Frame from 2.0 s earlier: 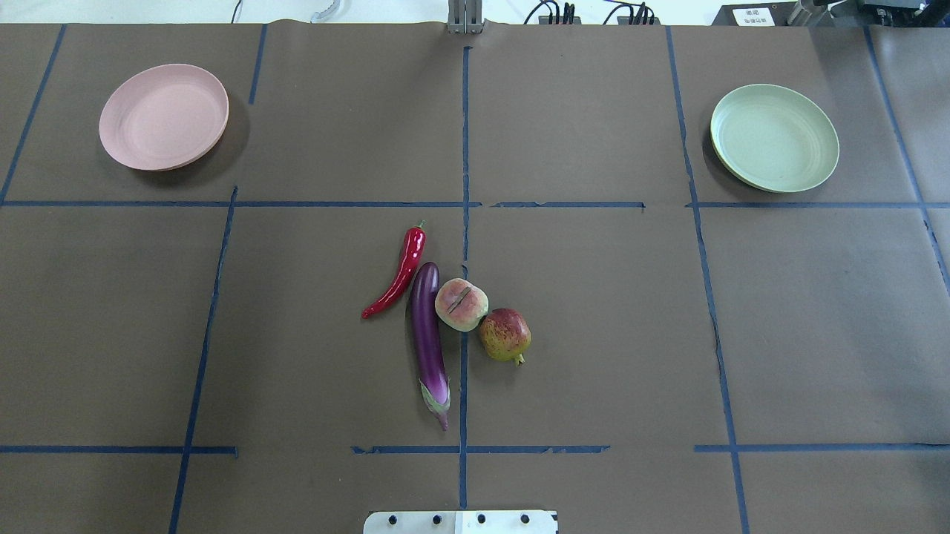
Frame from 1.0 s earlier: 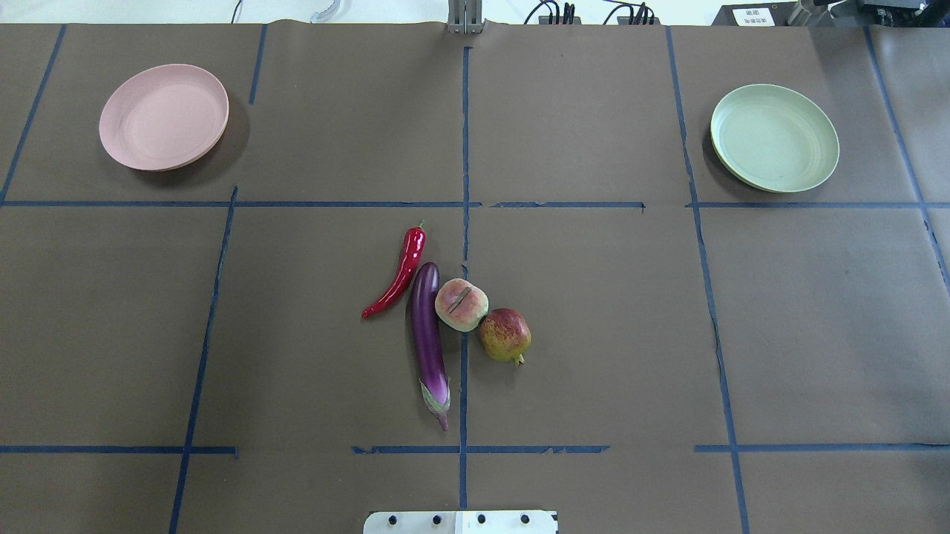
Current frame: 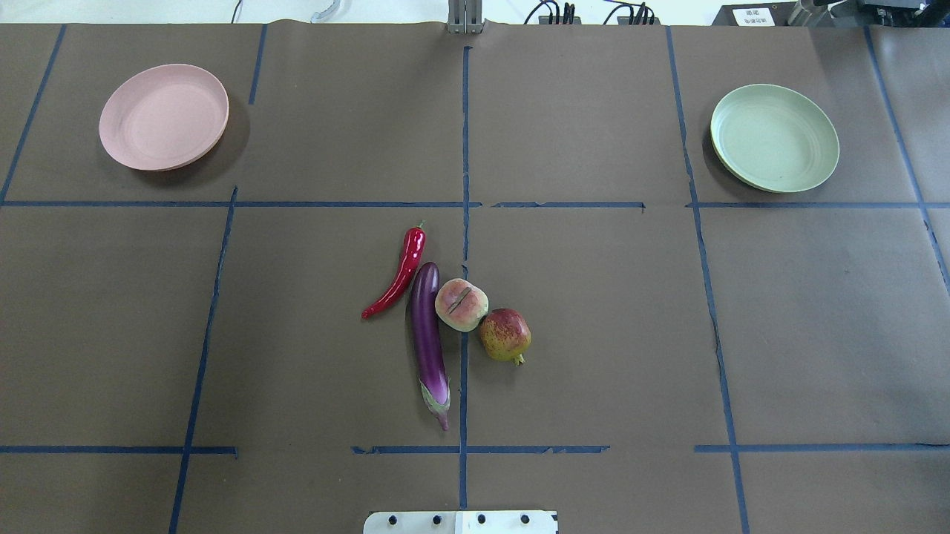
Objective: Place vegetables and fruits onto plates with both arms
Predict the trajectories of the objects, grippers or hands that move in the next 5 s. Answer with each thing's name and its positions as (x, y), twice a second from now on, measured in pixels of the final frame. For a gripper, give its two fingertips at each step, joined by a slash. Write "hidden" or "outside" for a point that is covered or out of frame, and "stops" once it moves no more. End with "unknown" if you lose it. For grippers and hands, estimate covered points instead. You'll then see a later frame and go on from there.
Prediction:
red-green pomegranate: (505, 335) (505, 335) (505, 335) (505, 335) (505, 335) (505, 335) (506, 334) (551, 294) (645, 220) (721, 166) (756, 148)
robot's right gripper: outside (783, 260)/(837, 262) (592, 279)/(648, 286) (482, 308)/(540, 302) (476, 327)/(529, 302) (482, 345)/(532, 315) (486, 344)/(529, 318) (514, 314)/(553, 294) (625, 218)/(668, 206) (747, 138)/(793, 134) (784, 124)/(828, 121)

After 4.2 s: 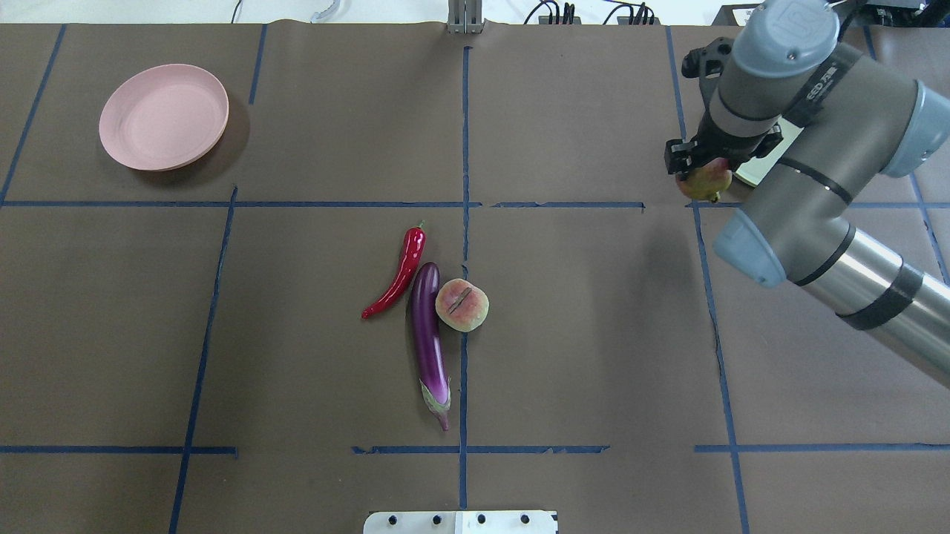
red-green pomegranate: (704, 175) (739, 157) (774, 140) (806, 123) (809, 124) (812, 124) (815, 124) (815, 123) (815, 123) (815, 123) hidden
red chili pepper: (401, 274) (401, 274) (401, 274) (401, 274) (401, 274) (401, 274) (400, 274) (396, 269) (404, 272) (398, 256) (320, 203)
robot's left gripper: outside outside outside (84, 243)/(138, 247) (279, 255)/(332, 264) (377, 255)/(426, 260) (407, 244)/(448, 246) (401, 237)/(441, 239) (394, 238)/(429, 240) (404, 229)/(422, 230) (316, 165)/(336, 164)
robot's right gripper: (687, 174)/(731, 166) (775, 126)/(819, 123) (787, 122)/(833, 120) (778, 109)/(836, 110) (797, 120)/(850, 132) (806, 126)/(858, 143) (811, 134)/(863, 151) (812, 139)/(865, 155) (814, 143)/(866, 160) (814, 144)/(866, 161) (747, 164)/(801, 179)

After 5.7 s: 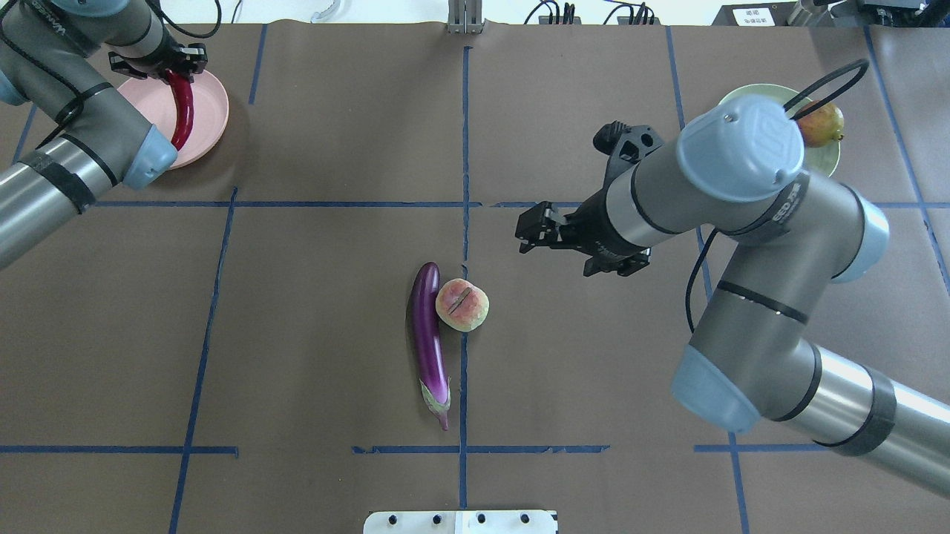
pale pink peach: (462, 304) (462, 304) (462, 304) (462, 304) (462, 304) (462, 304) (467, 301) (482, 280) (566, 220) (690, 146) (767, 109)
robot's left gripper: (170, 81)/(190, 80) (129, 69)/(168, 67) (114, 48)/(170, 44) (119, 47)/(175, 42) (126, 57)/(181, 49) (137, 66)/(190, 57) (138, 67)/(192, 58) (185, 96)/(235, 83) (281, 153)/(328, 135) (337, 218)/(389, 200) (373, 289)/(428, 277)
robot's right gripper: (526, 248)/(584, 269) (482, 290)/(540, 309) (439, 277)/(493, 299) (430, 276)/(482, 300) (424, 275)/(477, 298) (439, 284)/(491, 306) (445, 293)/(494, 313) (453, 273)/(498, 294) (544, 210)/(592, 227) (673, 134)/(724, 140) (747, 105)/(796, 108)

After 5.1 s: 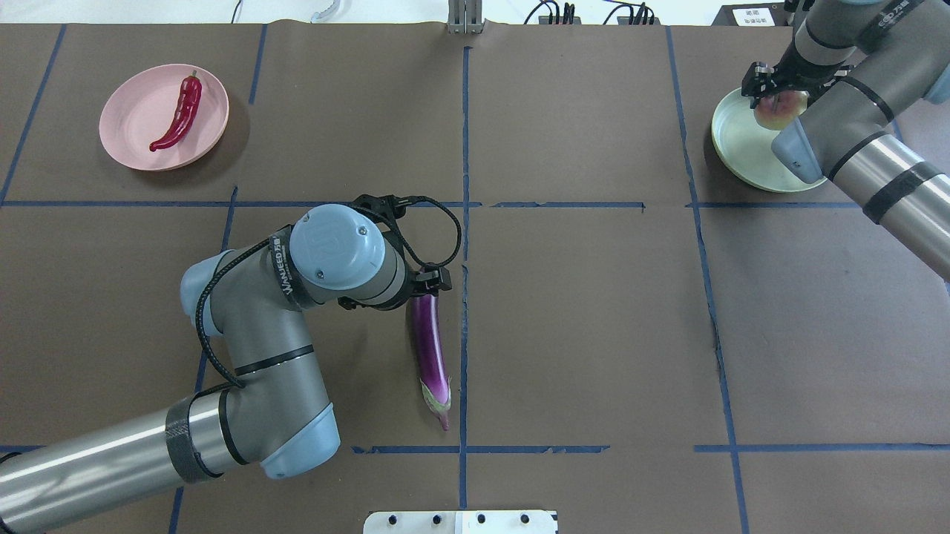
long purple eggplant: (429, 343) (420, 315) (412, 288) (394, 255) (261, 152) (144, 104) (126, 106) (143, 131) stops
robot's left gripper: (378, 302)/(433, 291) (394, 322)/(448, 314) (409, 322)/(442, 318) (380, 243)/(403, 238) (245, 136)/(267, 133) (129, 87)/(151, 85) (110, 87)/(131, 86) (125, 113)/(152, 114) (114, 106)/(164, 108) (57, 120)/(110, 122) outside
robot's right gripper: (753, 106)/(802, 108) (746, 99)/(800, 101) (739, 98)/(792, 101) (746, 106)/(800, 111) (787, 152)/(844, 158) (807, 182)/(865, 188) (805, 202)/(863, 207) (798, 205)/(856, 211) (794, 206)/(852, 213) (866, 191)/(928, 196) outside

